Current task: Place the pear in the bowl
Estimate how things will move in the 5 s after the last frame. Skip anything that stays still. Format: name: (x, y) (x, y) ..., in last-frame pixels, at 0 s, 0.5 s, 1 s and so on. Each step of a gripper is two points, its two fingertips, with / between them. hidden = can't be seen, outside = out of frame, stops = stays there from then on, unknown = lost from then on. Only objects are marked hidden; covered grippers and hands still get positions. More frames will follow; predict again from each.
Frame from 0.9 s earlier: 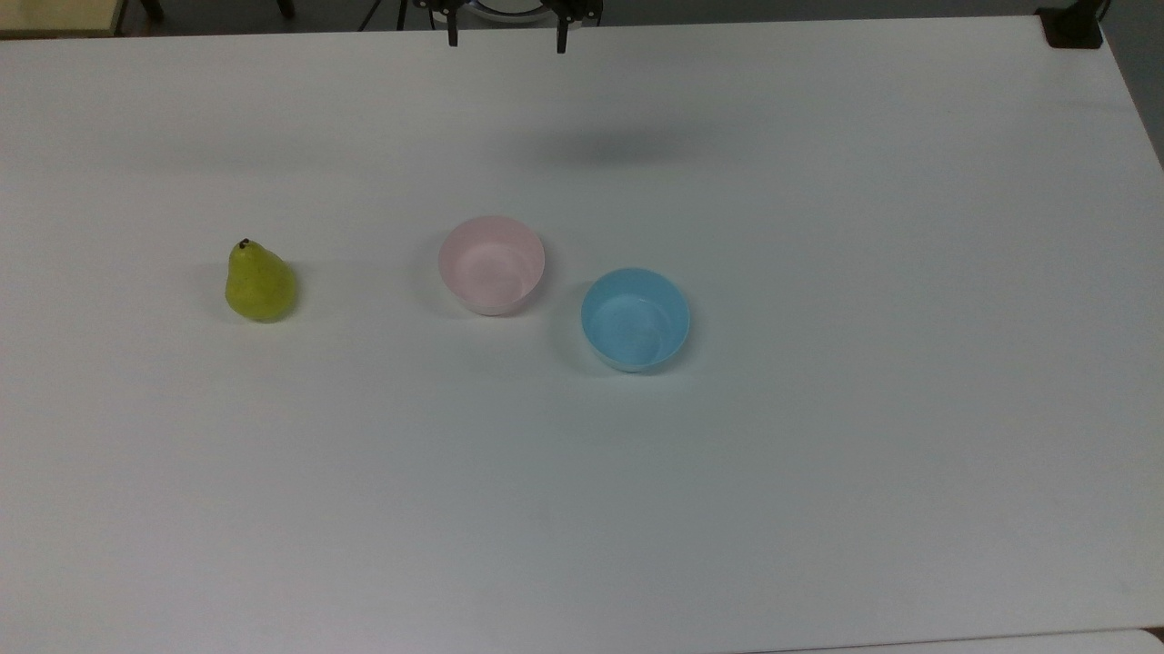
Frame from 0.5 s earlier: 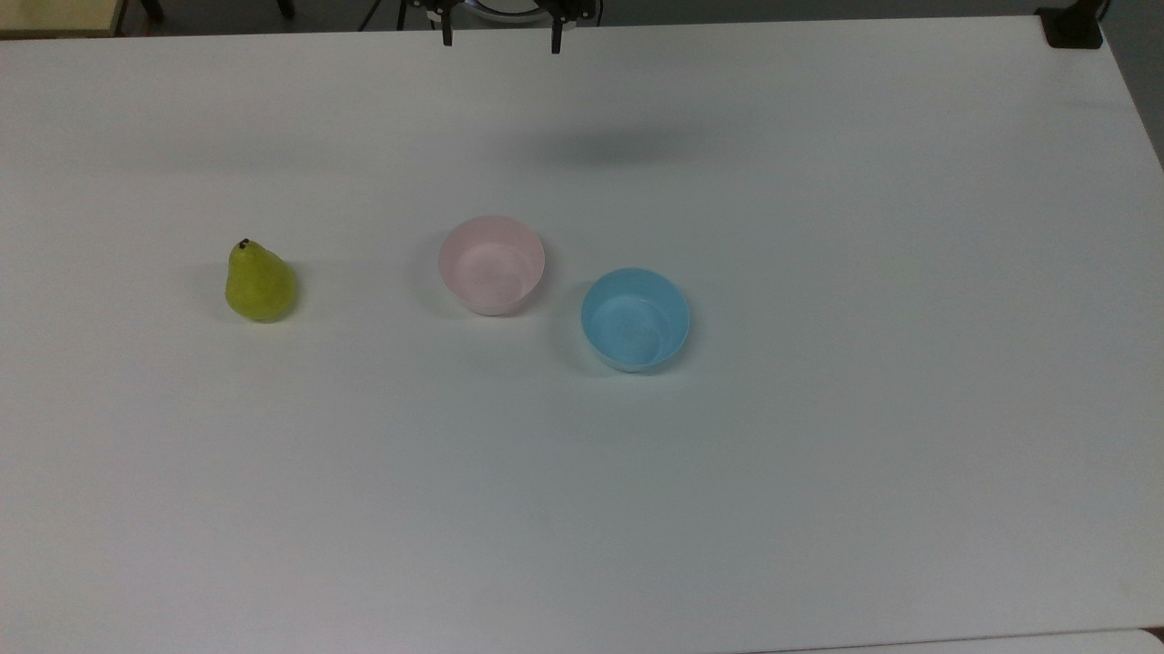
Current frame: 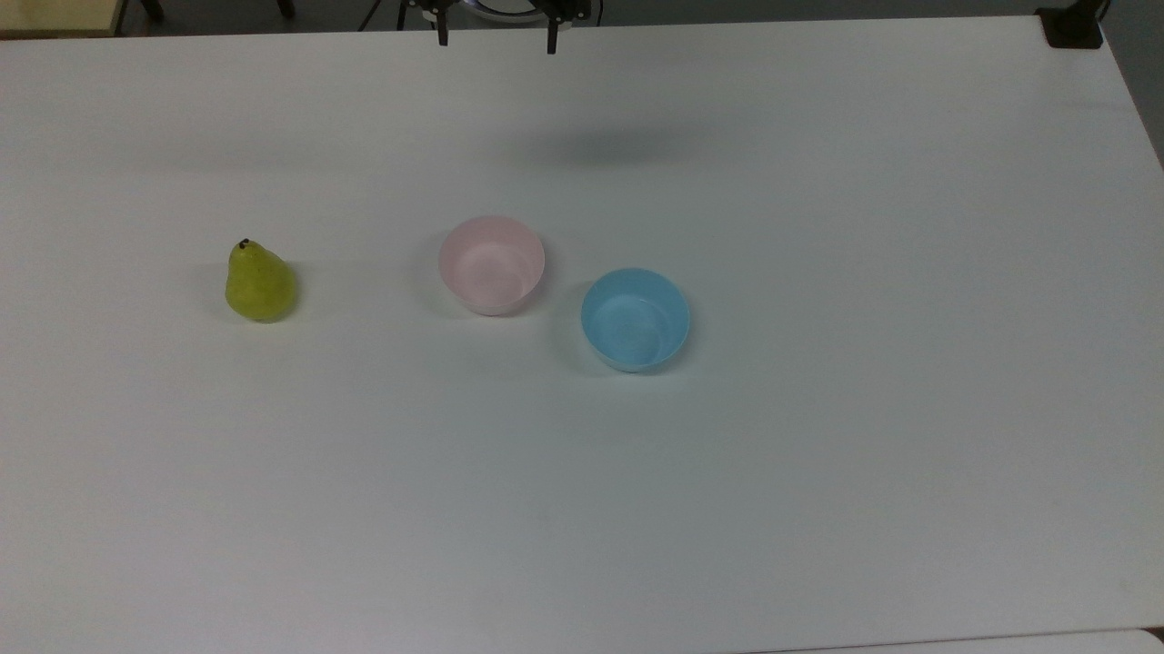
green pear: (262, 283) (262, 283) (262, 283) (262, 283) (262, 283) (262, 283) (255, 281) (272, 257) (368, 222) (479, 242) (494, 260)
gripper: (448, 40)/(545, 48) (335, 49)/(434, 49) (245, 89)/(342, 87) (196, 166)/(286, 169) (197, 229)/(282, 232) (208, 266)/(289, 268) (224, 282)/(278, 283) (220, 257)/(275, 257) (342, 222)/(397, 220) (455, 237)/(507, 236) (467, 261)/(522, 260)

